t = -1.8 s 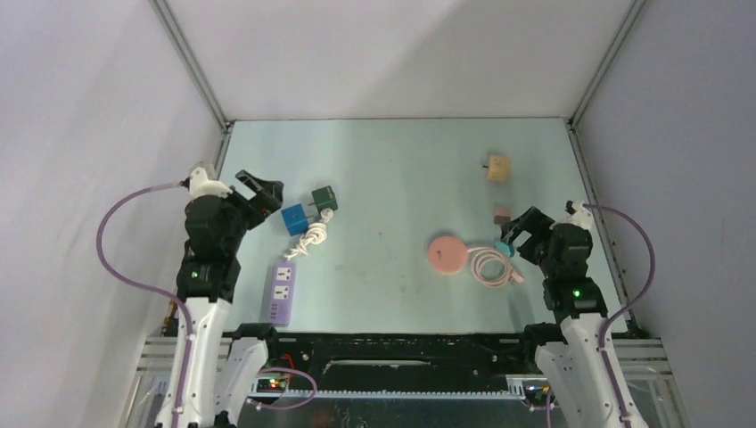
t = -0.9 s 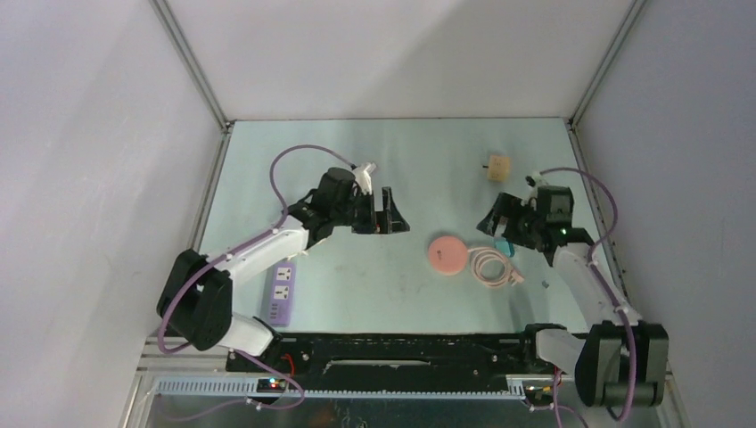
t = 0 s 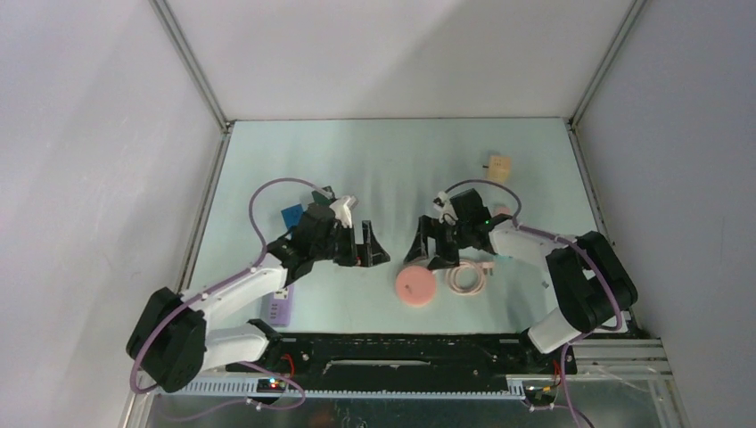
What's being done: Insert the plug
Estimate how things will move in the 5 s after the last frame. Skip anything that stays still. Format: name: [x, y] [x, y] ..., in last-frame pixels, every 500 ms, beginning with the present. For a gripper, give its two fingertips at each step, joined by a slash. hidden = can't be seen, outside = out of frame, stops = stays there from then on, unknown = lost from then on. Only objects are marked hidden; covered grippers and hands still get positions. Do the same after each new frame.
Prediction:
round pink socket hub: [415, 285] [412, 289] [410, 292] [410, 292] [410, 292] [418, 276] [472, 197] [468, 209] [439, 223] [425, 229] [425, 229]
coiled pink cord: [468, 278] [462, 277] [459, 277] [458, 276] [452, 274] [451, 247] hidden hidden hidden hidden [395, 258]
robot's left gripper: [365, 256]/[389, 257] [374, 280]/[398, 294] [419, 256]/[438, 279] [431, 258]/[447, 278] [403, 219]/[424, 235] [363, 207]/[387, 220] [345, 227]/[369, 237] [331, 225]/[357, 235] [310, 225]/[340, 231] [320, 231]/[350, 235] [339, 249]/[363, 248]
robot's right gripper: [405, 260]/[426, 266] [428, 243]/[451, 249] [488, 246]/[512, 262] [482, 260]/[499, 272] [463, 275]/[473, 277] [470, 248]/[471, 248] [492, 184]/[493, 184] [444, 220]/[445, 220] [394, 263]/[417, 249] [404, 262]/[437, 250] [423, 275]/[454, 269]

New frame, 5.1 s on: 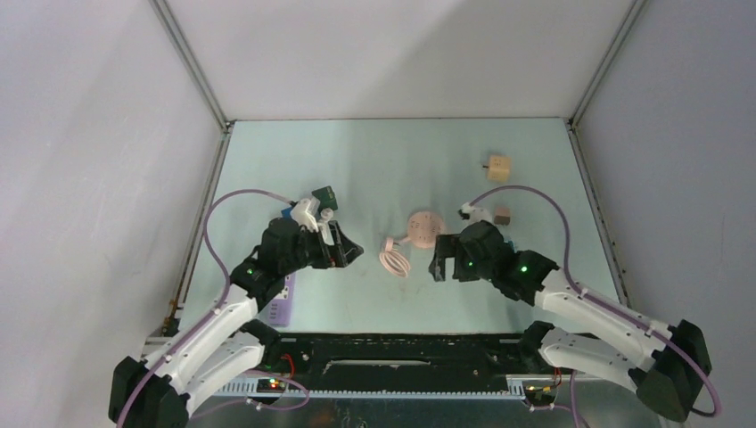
teal plug adapter: [504, 248] [504, 248] [499, 247] [458, 256] [456, 270] [453, 270] [444, 272] [445, 272] [443, 271] stops
robot's left gripper: [336, 249]/[361, 248] [334, 247]/[361, 245] [342, 240]/[367, 240] [351, 244]/[374, 247] [375, 250]/[394, 264] [394, 259]/[408, 274] [412, 282]/[425, 293] [434, 273]/[443, 277] [434, 276]/[440, 278] [427, 273]/[440, 278] [413, 265]/[431, 275]
robot's right gripper: [432, 267]/[464, 264] [495, 234]/[525, 249] [491, 234]/[511, 246] [456, 245]/[470, 250] [447, 262]/[468, 271] [458, 257]/[471, 264] [449, 258]/[457, 263] [448, 260]/[455, 265] stops

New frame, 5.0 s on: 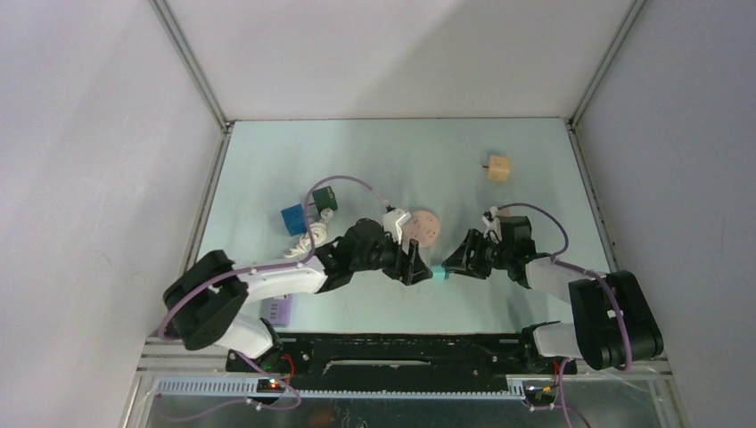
teal plug adapter: [438, 273] [438, 273] [438, 273] [439, 273] [443, 271] [431, 242] [419, 246] [413, 248] [421, 241] [418, 223] [421, 215]
robot's left gripper: [414, 262]/[432, 273] [407, 257]/[426, 274] [415, 254]/[428, 279] [431, 261]/[439, 285] [439, 274]/[441, 281] [425, 239]/[429, 245] [419, 253]/[421, 258] [418, 258]/[418, 263] [400, 231]/[409, 251] [408, 210]/[405, 222] [415, 217]/[412, 222]
robot's right gripper: [443, 263]/[453, 268] [444, 263]/[456, 269] [462, 257]/[476, 264] [471, 263]/[485, 270] [470, 264]/[485, 272] [458, 257]/[477, 260] [421, 252]/[429, 248] [412, 250]/[414, 247] [423, 238]/[426, 235] [423, 218]/[425, 214] [426, 212]/[428, 208]

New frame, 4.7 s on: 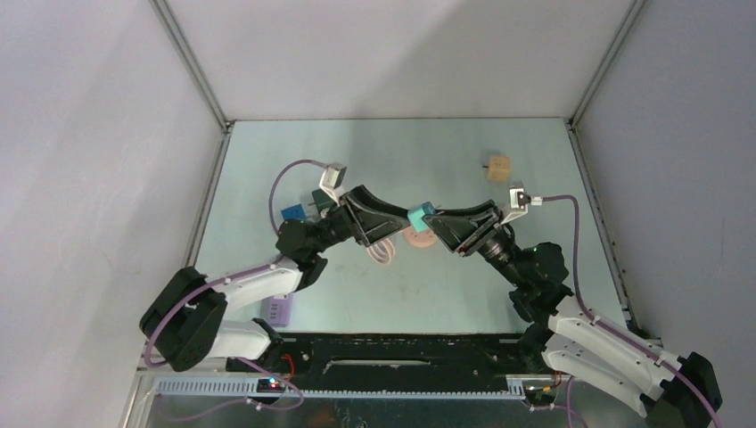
teal plug adapter: [421, 216] [421, 214] [420, 213] [420, 214] [395, 217] [358, 219] hidden hidden hidden [279, 202] [290, 207]
robot's left gripper: [413, 213]/[408, 219] [419, 216]/[415, 221] [423, 216]/[420, 221] [424, 218]/[423, 221] [395, 209]/[400, 212] [350, 226]/[356, 229] [312, 227]/[319, 229] [287, 241]/[294, 243] [279, 240]/[286, 240] [271, 210]/[278, 211] [292, 210]/[299, 212]
robot's right gripper: [425, 214]/[427, 210] [425, 212]/[427, 208] [425, 210]/[427, 207] [426, 212]/[429, 208] [444, 223]/[465, 221] [437, 240]/[463, 242] [391, 234]/[415, 228] [383, 246]/[405, 238] [372, 251]/[395, 239] [346, 248]/[366, 235] [359, 246]/[382, 233]

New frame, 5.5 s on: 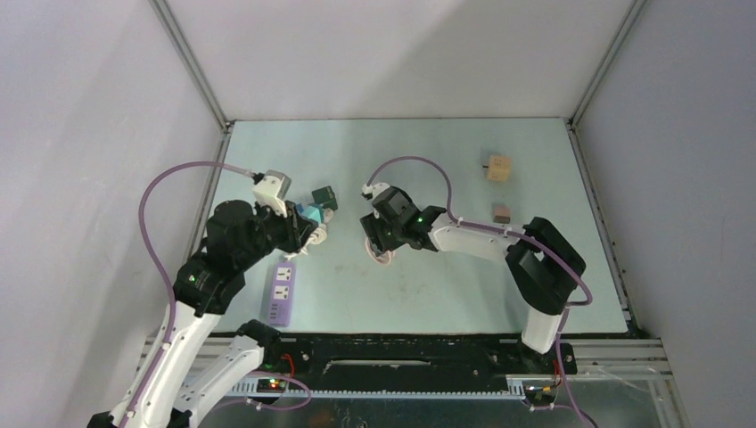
teal plug adapter: [311, 215] [313, 216] [307, 213] [290, 210] [262, 213] [264, 214] [282, 215] [300, 217] [320, 220] [342, 237] [352, 256]
round pink socket hub: hidden hidden [399, 248] [398, 249] [394, 253] [394, 254] [402, 254] [410, 254] [416, 254] stops
coiled pink cord: [380, 242] [374, 256] [366, 271] [356, 279] [350, 290] [349, 293] [362, 295] [374, 298] [384, 299] stops
purple power strip: [281, 293] [281, 293] [281, 293] [281, 293] [281, 293] [282, 293] [309, 291] [337, 289] [357, 287] stops
bundled white cord: [311, 235] [311, 235] [311, 235] [311, 235] [311, 235] [311, 235] hidden hidden hidden [384, 231] [384, 231]
robot's left gripper: [309, 220]/[315, 222] [311, 220]/[317, 222] [307, 218]/[314, 220] [286, 214]/[293, 216] [262, 213]/[269, 216] [264, 218]/[271, 222] [281, 219]/[287, 223] [286, 215]/[293, 219] [316, 225]/[322, 228] [340, 244]/[344, 248] [348, 252]/[353, 257]
robot's right gripper: [373, 246]/[389, 237] [373, 260]/[376, 258] [366, 280]/[380, 263] [354, 263]/[373, 243] [292, 246]/[306, 233] [260, 273]/[265, 270] [272, 281]/[275, 279] [348, 260]/[352, 258] [376, 254]/[380, 252] [405, 244]/[410, 243] [457, 241]/[468, 241]

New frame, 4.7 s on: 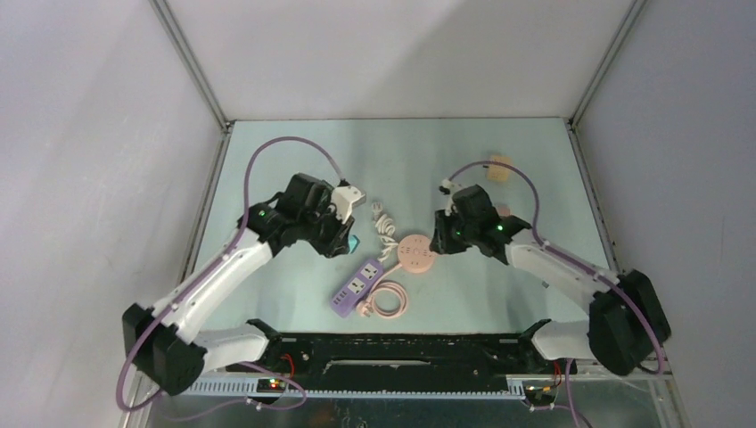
teal plug adapter: [351, 244] [352, 266] [352, 272] [352, 279] [352, 284] [354, 284] stops
robot's left gripper: [343, 245]/[348, 250] [348, 266]/[352, 270] [351, 281]/[355, 286] [353, 283]/[357, 288] [353, 284]/[357, 288] [354, 285]/[358, 290] [354, 285]/[359, 290] [356, 286]/[361, 291] [357, 246]/[382, 270] [311, 206]/[348, 222] [286, 211]/[325, 221]
robot's right gripper: [431, 247]/[436, 246] [466, 241]/[479, 242] [465, 250]/[478, 250] [463, 249]/[476, 250] [463, 250]/[476, 251] [462, 251]/[475, 251] [463, 250]/[476, 251] [463, 250]/[476, 251] [463, 249]/[476, 250] [466, 250]/[479, 251] [471, 244]/[486, 245]

